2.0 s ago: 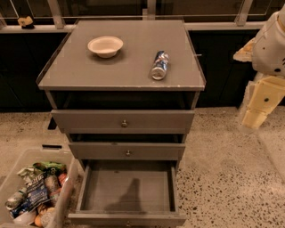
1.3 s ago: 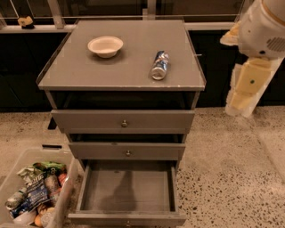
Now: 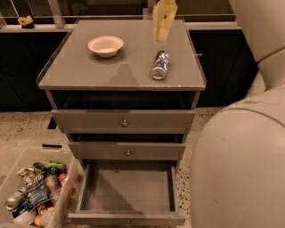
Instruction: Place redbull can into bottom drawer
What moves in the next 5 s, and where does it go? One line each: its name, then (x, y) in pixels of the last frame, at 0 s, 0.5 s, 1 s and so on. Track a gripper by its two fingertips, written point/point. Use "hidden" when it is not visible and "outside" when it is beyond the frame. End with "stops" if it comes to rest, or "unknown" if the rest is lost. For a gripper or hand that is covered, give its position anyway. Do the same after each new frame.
robot gripper with yellow fingers: (154, 12)/(159, 46) (152, 7)/(161, 49) (153, 7)/(171, 55) (151, 11)/(175, 57) (152, 9)/(174, 56) (155, 9)/(176, 57) (161, 14)/(179, 61) (148, 20)/(178, 64) (142, 21)/(177, 64) (138, 24)/(173, 65) (132, 32)/(170, 69)

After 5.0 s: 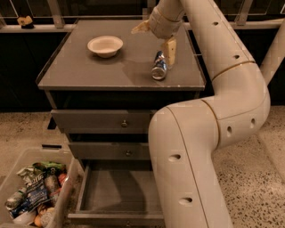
blue and silver Red Bull can: (160, 65) (160, 65) (159, 65) (159, 65) (159, 65) (159, 65) (159, 65) (155, 61) (153, 58) (152, 56) (150, 50)
robot gripper with yellow fingers: (132, 32)/(170, 69) (130, 33)/(167, 70) (130, 37)/(166, 73) (126, 44)/(166, 77) (130, 45)/(167, 79) (133, 45)/(170, 79) (134, 47)/(169, 79) (140, 57)/(158, 74) (140, 57)/(152, 71) (138, 54)/(151, 69) (136, 49)/(149, 64)

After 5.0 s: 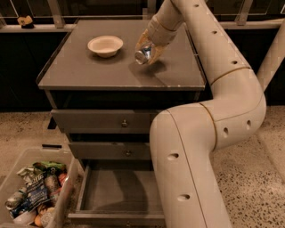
blue and silver Red Bull can: (150, 50) (151, 48) (155, 44) (160, 40) (166, 35) (162, 29) (168, 29) (188, 34) (194, 53) (199, 70) (204, 81)
robot gripper with yellow fingers: (136, 49)/(149, 64) (136, 45)/(150, 60) (139, 40)/(152, 57) (143, 35)/(156, 53) (147, 29)/(160, 49) (143, 23)/(155, 45) (149, 23)/(161, 45) (168, 26)/(179, 50) (174, 44)/(185, 71) (180, 60)/(191, 88) (184, 71)/(195, 100)

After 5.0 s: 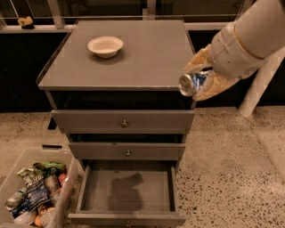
blue and silver Red Bull can: (204, 81) (214, 121) (219, 166) (215, 179) (209, 181) (201, 179) (193, 177) (181, 187) (169, 197) (161, 205) (163, 209)
robot gripper with yellow fingers: (184, 71)/(195, 100) (195, 111)/(205, 140) (202, 153)/(210, 183) (201, 169)/(209, 194) (196, 173)/(204, 196) (189, 171)/(197, 193) (182, 170)/(191, 190) (169, 181)/(179, 199) (157, 192)/(167, 208) (150, 201)/(160, 216) (152, 204)/(160, 220)

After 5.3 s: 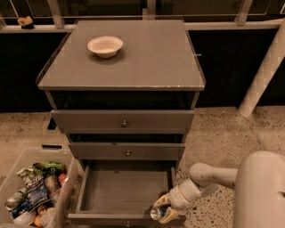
blue and silver Red Bull can: (165, 211) (162, 210) (159, 211) (159, 208) (159, 205) (158, 205) (158, 206) (157, 205) (158, 206) (158, 211) (157, 208)
robot gripper with yellow fingers: (153, 207)/(161, 223) (151, 204)/(158, 220) (147, 207)/(155, 220) (148, 204)/(155, 217) (148, 201)/(156, 215) (147, 201)/(155, 215) (147, 202)/(155, 217) (146, 202)/(154, 217) (146, 204)/(156, 218) (147, 209)/(157, 223) (146, 205)/(155, 220)

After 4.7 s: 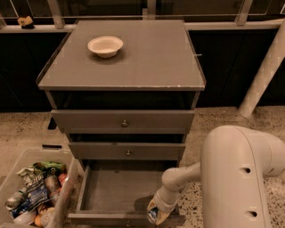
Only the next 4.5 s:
blue and silver Red Bull can: (159, 212) (156, 206) (155, 201) (155, 200) (153, 197) (152, 195) (152, 195) (153, 196) (153, 200) (153, 203)
robot gripper with yellow fingers: (147, 210)/(157, 224) (146, 203)/(155, 218) (144, 198)/(153, 212) (144, 196)/(153, 210) (144, 193)/(152, 207) (143, 191)/(151, 204) (143, 191)/(151, 204) (144, 192)/(151, 206) (143, 187)/(154, 209) (142, 183)/(156, 211)

